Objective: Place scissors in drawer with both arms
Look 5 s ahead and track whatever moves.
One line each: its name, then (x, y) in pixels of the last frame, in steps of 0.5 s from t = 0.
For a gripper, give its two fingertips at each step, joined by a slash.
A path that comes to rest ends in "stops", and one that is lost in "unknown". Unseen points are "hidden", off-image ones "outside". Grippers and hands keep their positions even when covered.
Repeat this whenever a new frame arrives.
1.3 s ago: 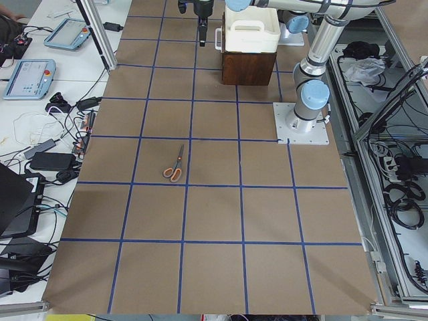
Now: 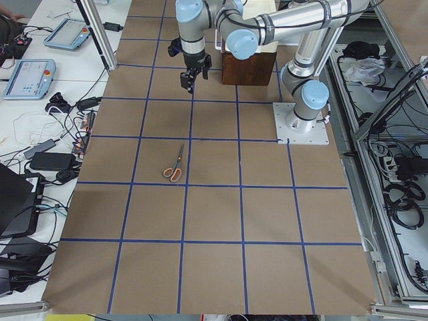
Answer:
left gripper: (191, 92)/(205, 79) (184, 117)/(202, 108) (178, 141)/(198, 137) (172, 166)/(194, 166) (170, 165)/(191, 167) (170, 164)/(188, 167) (170, 163)/(185, 167) (171, 164)/(182, 167) (173, 165)/(179, 167) stops
right gripper: outside outside outside (200, 36)/(217, 35) (201, 38)/(218, 36) (203, 40)/(219, 37) (204, 43)/(220, 38) (206, 45)/(220, 41) (208, 46)/(218, 43) (208, 45)/(215, 43) (207, 44)/(212, 43)

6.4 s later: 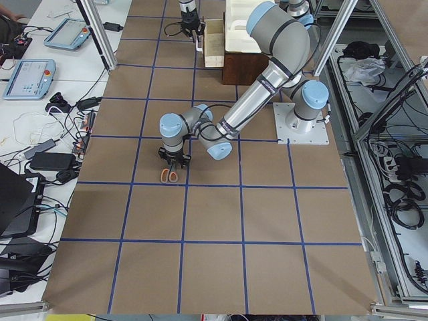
orange-handled scissors: (172, 168) (172, 168) (171, 168) (171, 168) (171, 159) (171, 150) (171, 141) (176, 112) (183, 89) (190, 69) (196, 55)
wooden drawer with white handle: (220, 43) (217, 43) (214, 43) (212, 43) (210, 44) stops
left gripper: (171, 165)/(175, 165) (171, 165)/(175, 166) (170, 166)/(174, 166) (169, 166)/(173, 167) (169, 158)/(173, 158) (170, 148)/(174, 149) (170, 139)/(174, 140) (174, 109)/(179, 109) (180, 86)/(185, 86) (186, 67)/(191, 67) (193, 53)/(198, 53)
right gripper: (195, 42)/(200, 41) (192, 42)/(197, 41) (189, 41)/(194, 41) (186, 41)/(191, 40) (184, 40)/(190, 40) (183, 40)/(189, 39) (181, 40)/(188, 38) (175, 38)/(186, 37) outside outside outside

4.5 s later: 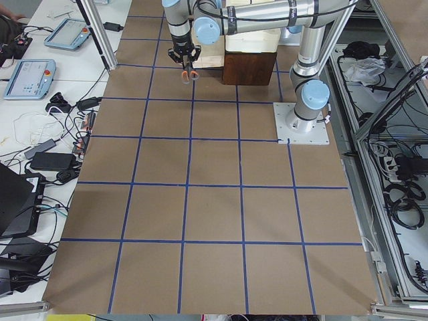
orange-handled scissors: (189, 70) (196, 56) (202, 42) (206, 41) (209, 43) (210, 45) (210, 47) stops
left gripper: (186, 68)/(191, 68) (193, 54)/(197, 54) (200, 41)/(204, 41) (203, 39)/(208, 39) (206, 41)/(211, 41) (205, 41)/(212, 41) (202, 39)/(212, 38) (198, 37)/(212, 36) (193, 37)/(209, 33) (189, 37)/(204, 30) (196, 44)/(202, 33)

